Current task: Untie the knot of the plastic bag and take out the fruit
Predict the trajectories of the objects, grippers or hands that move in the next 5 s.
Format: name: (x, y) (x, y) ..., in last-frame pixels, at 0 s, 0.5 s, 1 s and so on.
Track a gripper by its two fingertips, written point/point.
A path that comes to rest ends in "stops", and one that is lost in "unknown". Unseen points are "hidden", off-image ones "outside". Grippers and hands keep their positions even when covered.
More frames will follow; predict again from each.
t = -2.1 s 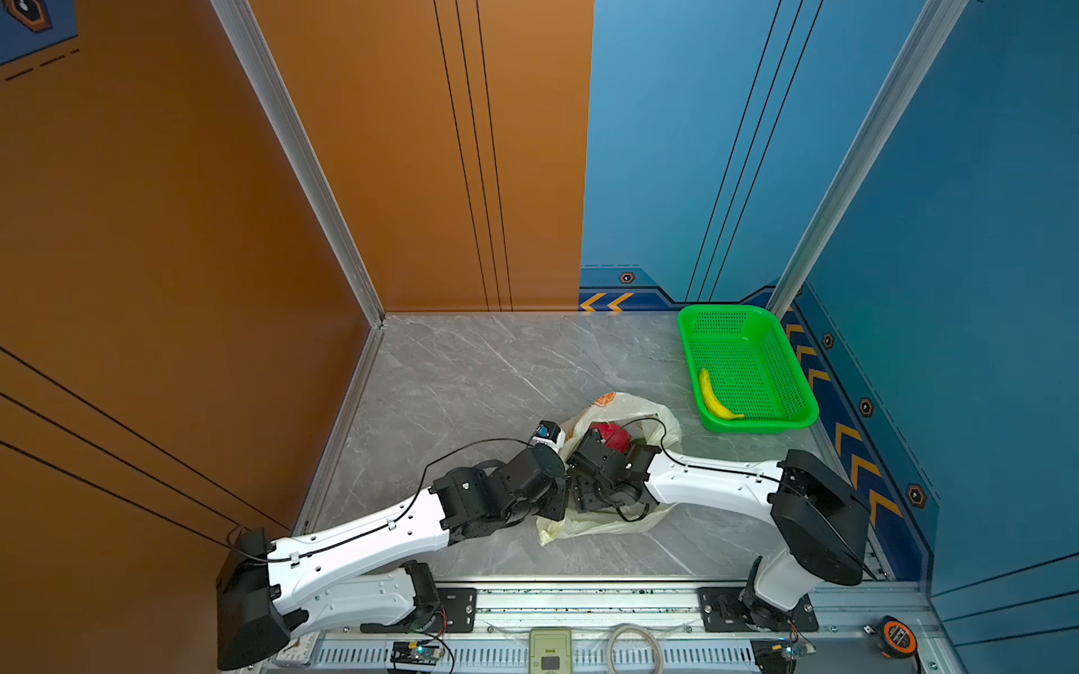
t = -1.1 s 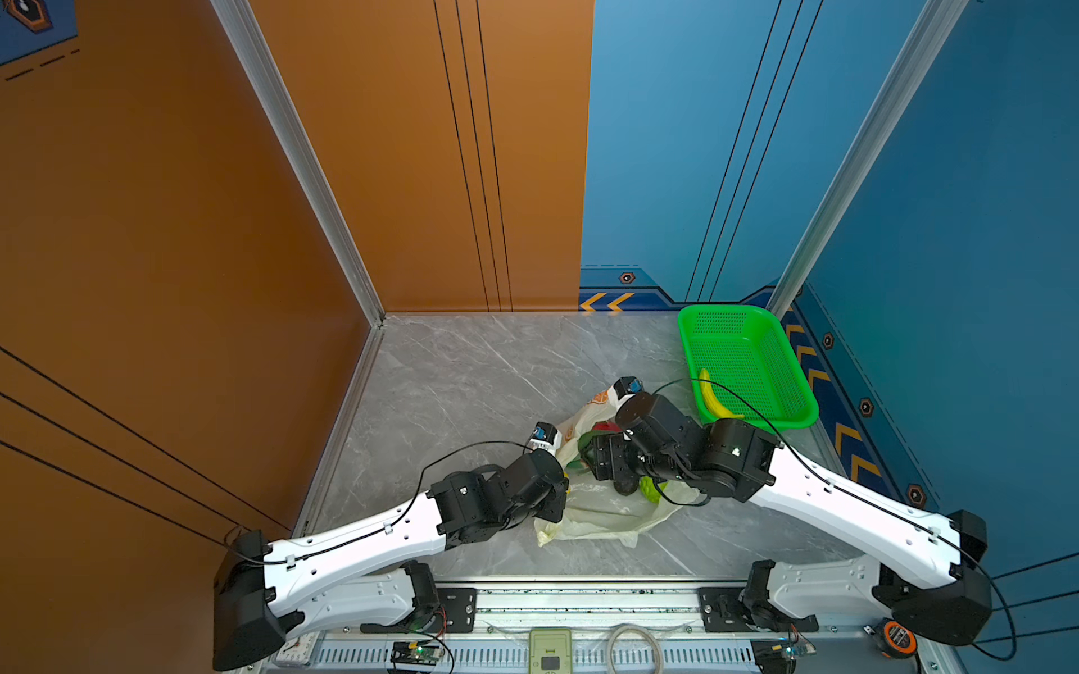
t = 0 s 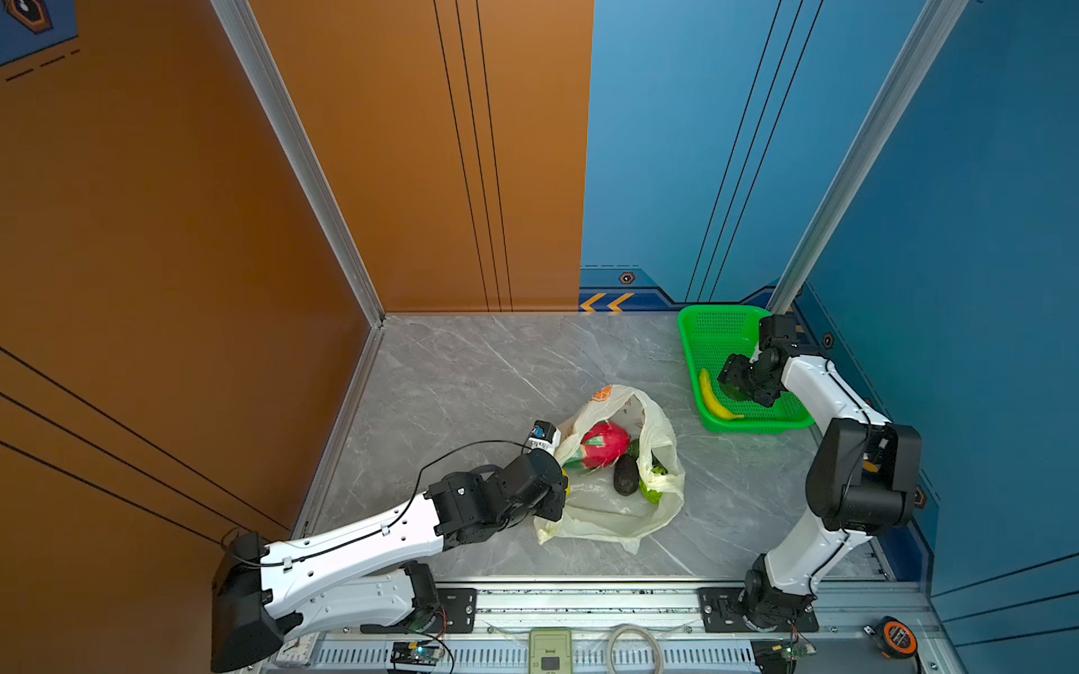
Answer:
round dark green fruit: (737, 382) hidden hidden (760, 372) stops
robot's right gripper: (720, 378)/(749, 394) (716, 379)/(752, 399) (674, 352)/(717, 365) (576, 408)/(622, 408) (584, 464)/(629, 466) (581, 481)/(628, 484) (590, 471)/(634, 484) (582, 439)/(616, 467) (582, 431)/(611, 463) (577, 434)/(604, 466) (575, 434)/(593, 455)

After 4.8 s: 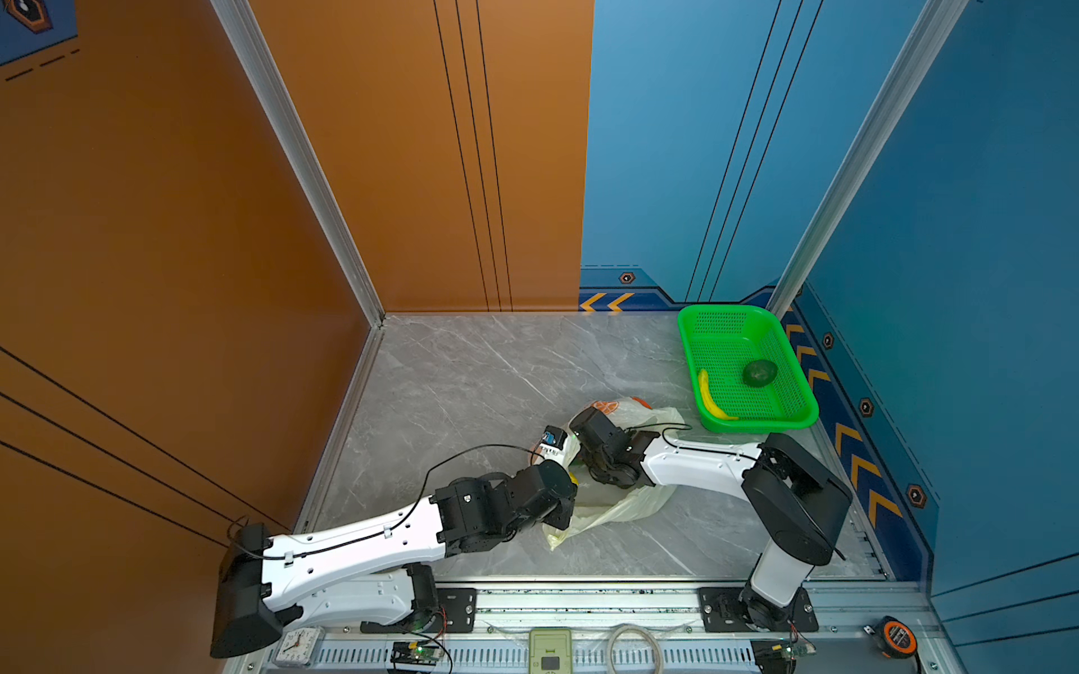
red dragon fruit: hidden (605, 448) (607, 445) (609, 441) (609, 440) hidden (605, 441) (597, 441) (592, 437) (594, 430) (607, 402)
robot's left gripper: (570, 486)/(571, 486) (570, 487)/(571, 487) (569, 488)/(570, 488) (571, 485)/(571, 486) (572, 487)/(573, 488) (572, 488)/(573, 488) (569, 488)/(569, 488) (562, 485)/(563, 485) (549, 468)/(549, 468) stops
robot's right gripper: (571, 431)/(594, 459) (582, 436)/(594, 449) (578, 421)/(605, 444) (584, 417)/(616, 444) (576, 414)/(606, 442) (575, 415)/(602, 440) (571, 417)/(601, 439) (571, 421)/(603, 441) (565, 456)/(603, 467) (573, 447)/(613, 449) (581, 418)/(621, 419)

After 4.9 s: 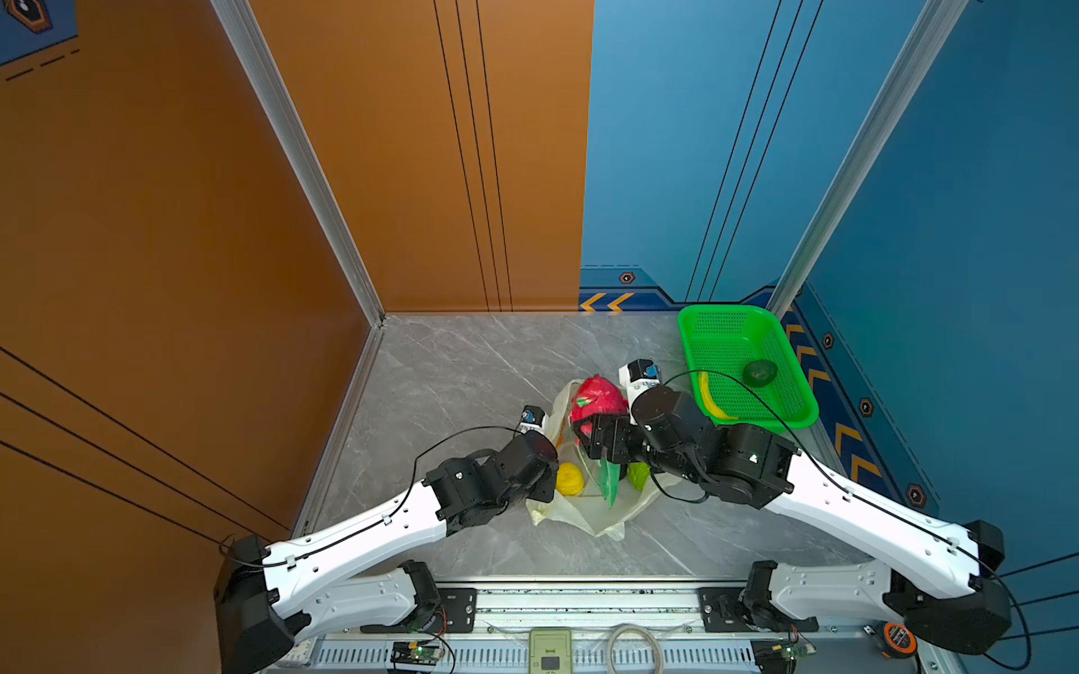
red dragon fruit: (599, 409) (659, 350) (740, 330) (737, 344) (730, 358) (722, 366) (717, 362) hidden (715, 362) stops
robot's left gripper: (547, 465)/(547, 465) (547, 466)/(548, 466) (547, 467)/(548, 467) (549, 468)/(550, 468) (549, 469)/(550, 469) (549, 469)/(550, 469) (552, 469)/(553, 469) (559, 466)/(559, 466) (560, 465)/(561, 466) (561, 465)/(562, 465) (567, 477)/(567, 478)
robot's right gripper: (577, 425)/(617, 426) (637, 358)/(672, 373) (723, 324)/(755, 348) (721, 338)/(755, 355) (714, 347)/(748, 357) (712, 350)/(751, 360) (686, 337)/(729, 345) (594, 404)/(638, 403) (574, 463)/(620, 457) (580, 481)/(624, 468) (593, 471)/(639, 469)

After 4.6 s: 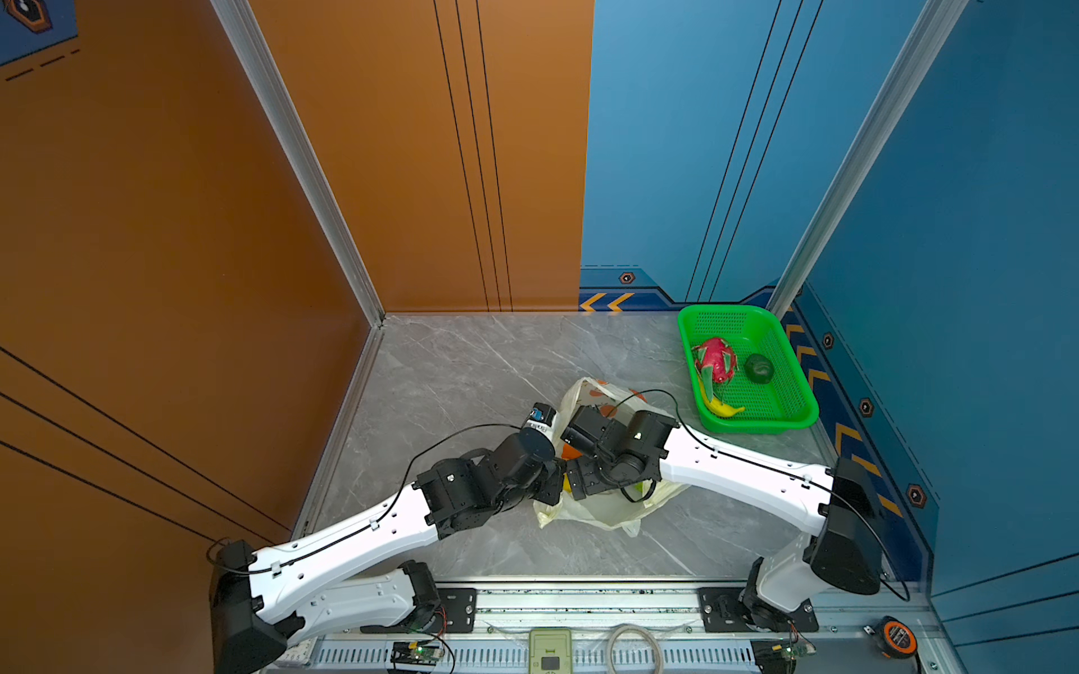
black avocado: hidden hidden (617, 465) (612, 461) (603, 454) (594, 446) (643, 394) (719, 374) (746, 392) hidden hidden
robot's left gripper: (562, 465)/(562, 465) (571, 488)/(571, 488) stops
robot's right gripper: (575, 484)/(619, 472) (595, 467)/(640, 468) (592, 454)/(632, 467) (598, 462)/(624, 471) (589, 457)/(611, 464) (576, 454)/(599, 458) (622, 398)/(644, 405) (726, 369)/(746, 384) (743, 384)/(760, 399) (735, 390)/(762, 411) (730, 380)/(761, 402)

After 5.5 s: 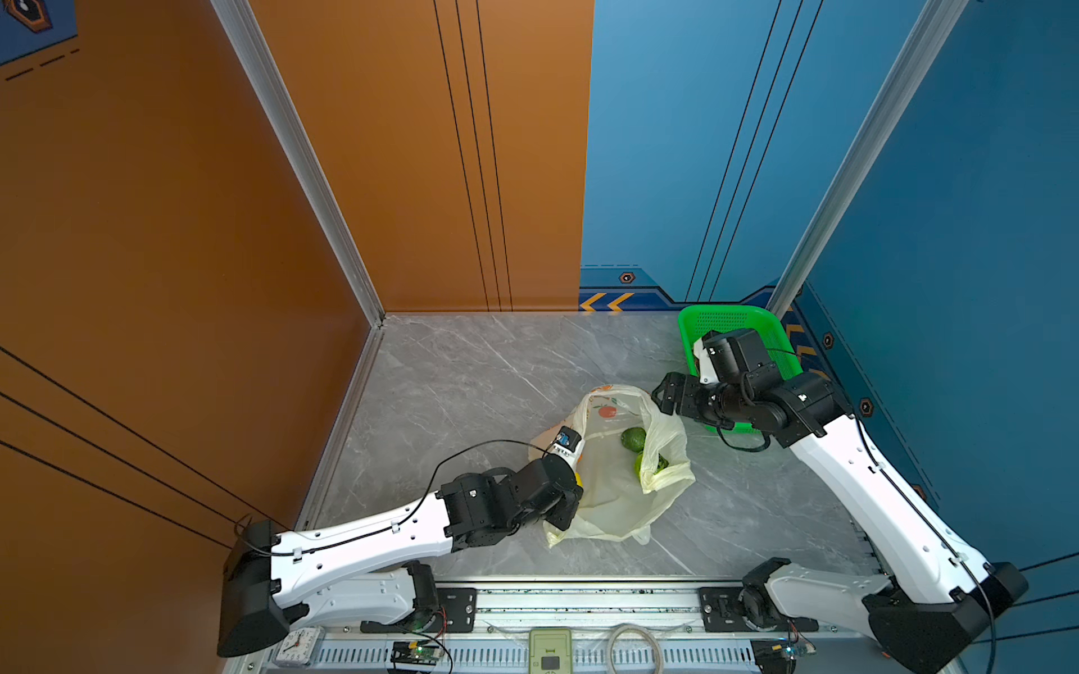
bumpy light green fruit: (651, 467) (651, 467) hidden (652, 468) (650, 469) (640, 470) (633, 467) (625, 453) (625, 424) (625, 394) (696, 391)
robot's right gripper: (653, 396)/(691, 408) (584, 439)/(624, 442) (588, 466)/(625, 471) (608, 444)/(646, 449) (629, 451)/(668, 458) (619, 462)/(657, 466) (616, 461)/(649, 464) (597, 460)/(630, 462) (595, 440)/(630, 443) (616, 393)/(651, 400) (717, 359)/(747, 378)

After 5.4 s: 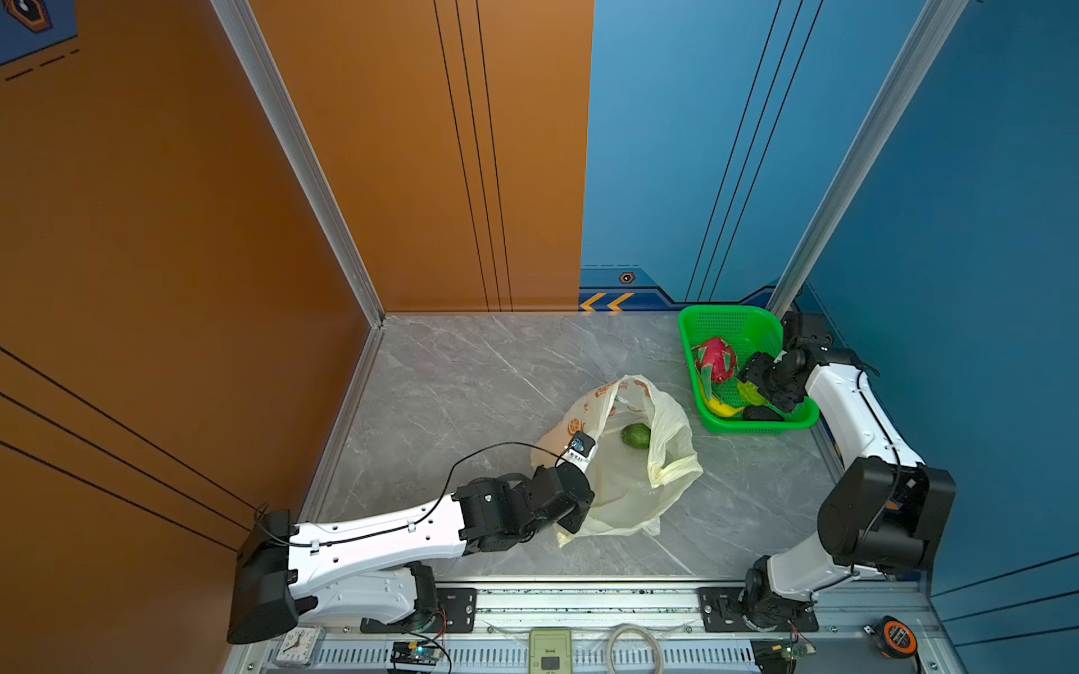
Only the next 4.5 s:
robot's left gripper: (584, 484)/(585, 485) (582, 485)/(583, 485) (582, 485)/(583, 485) (583, 484)/(583, 484) (588, 478)/(589, 478) (588, 478)/(589, 478) (585, 476)/(586, 476) (584, 474)/(584, 474) (594, 494)/(595, 495) (599, 502)/(599, 503)
robot's right gripper: (741, 377)/(768, 398) (734, 387)/(763, 408) (736, 376)/(770, 400) (709, 366)/(748, 388) (628, 410)/(668, 423) (603, 459)/(644, 468) (590, 477)/(631, 482) (582, 463)/(621, 473) (602, 434)/(640, 448) (614, 429)/(650, 444)

